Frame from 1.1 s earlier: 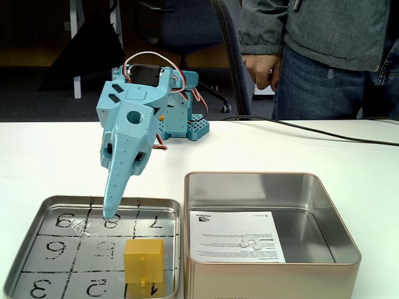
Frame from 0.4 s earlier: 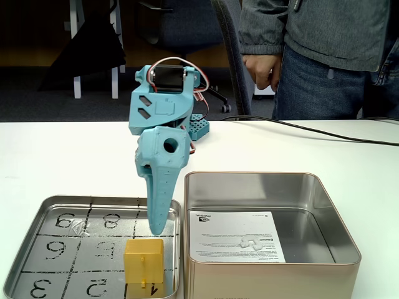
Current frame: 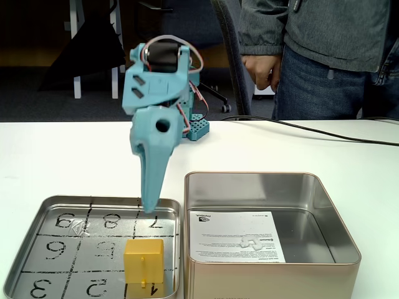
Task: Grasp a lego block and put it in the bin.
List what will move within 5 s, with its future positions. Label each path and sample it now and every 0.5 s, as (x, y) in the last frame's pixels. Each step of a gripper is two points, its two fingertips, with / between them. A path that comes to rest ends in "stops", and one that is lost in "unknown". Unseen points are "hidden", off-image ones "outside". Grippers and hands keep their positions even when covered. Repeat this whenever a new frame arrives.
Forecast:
yellow lego block: (144, 261) (144, 261) (144, 261) (143, 256) (142, 251) (181, 199) (239, 200) (258, 232) (255, 246) stops
light blue robot gripper: (148, 213)/(147, 208) (150, 216)/(142, 211) (140, 256)/(138, 244) (141, 258)/(140, 244) (141, 260)/(141, 245) (184, 208)/(179, 198) (246, 209)/(231, 200) (262, 230)/(237, 222) (249, 226)/(218, 222) (112, 183)/(113, 179) (110, 220)/(111, 216)

